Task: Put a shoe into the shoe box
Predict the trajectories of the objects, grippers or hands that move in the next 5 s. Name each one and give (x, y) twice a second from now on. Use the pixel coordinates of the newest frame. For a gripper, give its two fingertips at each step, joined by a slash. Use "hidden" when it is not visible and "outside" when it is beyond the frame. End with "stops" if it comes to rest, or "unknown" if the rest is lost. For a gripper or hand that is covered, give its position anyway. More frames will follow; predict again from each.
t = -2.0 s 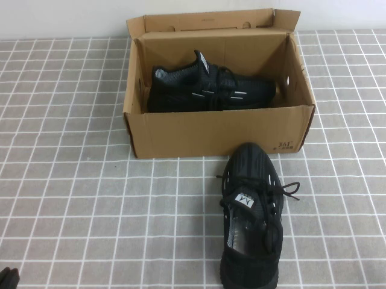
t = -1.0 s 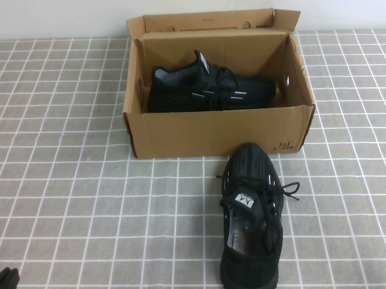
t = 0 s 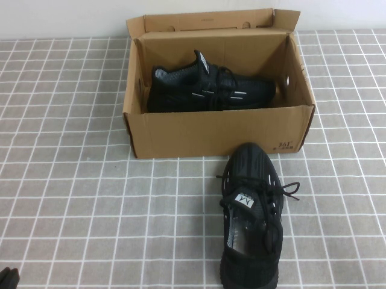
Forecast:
black sneaker: (252, 217) (252, 217) (252, 217) (252, 217) (252, 217) (252, 217) (253, 217) (253, 218) (254, 220) (258, 219) (280, 190)
robot's right gripper: outside outside outside (268, 202)/(268, 202) (236, 216)/(248, 191) (245, 209)/(255, 178) (251, 204)/(265, 175) (249, 208)/(262, 183) (257, 201)/(258, 199) (267, 186)/(267, 185) (282, 144)/(283, 143)

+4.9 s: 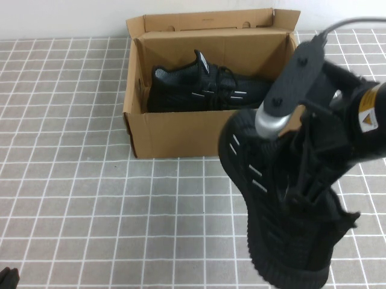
black sneaker: (283, 200) (268, 151) (270, 160) (271, 166) (271, 167) (271, 168) (278, 174) (273, 179) (259, 185) (286, 67) (261, 48)
robot's left gripper: (13, 274)/(13, 274) (13, 274)/(13, 274) (13, 274)/(13, 274) outside outside (67, 179)/(67, 179) (122, 107)/(122, 107) (133, 58)/(133, 58) (135, 63)/(135, 63) (138, 61)/(138, 61) (139, 60)/(139, 60)
robot's right gripper: (286, 155)/(287, 154) (265, 98)/(266, 97) (264, 101)/(264, 100) (265, 111)/(266, 111) (265, 112)/(265, 112) (265, 113)/(265, 112) (267, 116)/(268, 116) (268, 117)/(268, 116) (245, 134)/(244, 133) (281, 28)/(281, 28) outside

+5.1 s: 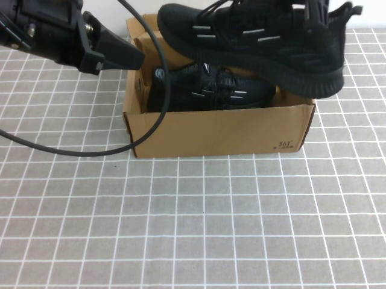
black sneaker: (256, 45) (234, 72) (232, 69) (227, 73) (221, 76) (219, 79) (230, 77) (238, 76) (237, 72) (229, 76) (224, 79)
robot's left gripper: (139, 60)/(139, 60) (142, 39)/(142, 39) (167, 34)/(167, 34) (173, 27)/(180, 54) (182, 31)/(189, 53) (187, 35)/(195, 56) (198, 51)/(205, 67) (207, 63)/(213, 80) (210, 69)/(211, 71) (208, 76)/(209, 78) (198, 62)/(199, 63)
robot's right gripper: (253, 3)/(253, 2) (224, 36)/(224, 35) (221, 34)/(221, 33) (223, 35)/(223, 34) (215, 35)/(215, 34) (206, 41)/(205, 41) (210, 45)/(210, 44) (213, 49)/(212, 49) (213, 51)/(212, 50) (229, 43)/(228, 13) outside

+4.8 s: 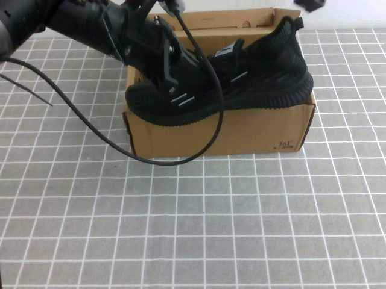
black sneaker: (223, 80) (224, 77) (226, 74) (224, 74) (221, 77) (220, 88) (219, 98) (217, 107) (215, 110) stops
robot's left gripper: (203, 73)/(203, 74) (198, 48)/(199, 50) (206, 61)/(207, 62) (219, 71)/(219, 72) (211, 71)/(211, 72) (211, 79)/(211, 81) (211, 95)/(212, 96) (210, 95)/(212, 106) (208, 22)/(219, 42) outside outside

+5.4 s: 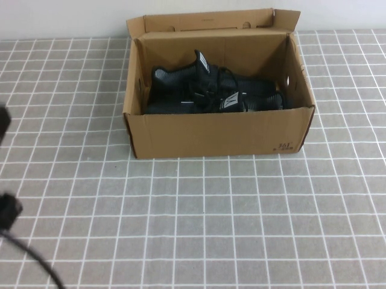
robot's left gripper: outside (5, 207)/(5, 207) (30, 234)/(30, 234) (31, 235)/(31, 235) (31, 236)/(31, 236) (31, 236)/(31, 236) (31, 236)/(31, 236) (31, 236)/(31, 236) outside (1, 273)/(1, 273) (1, 273)/(1, 273)

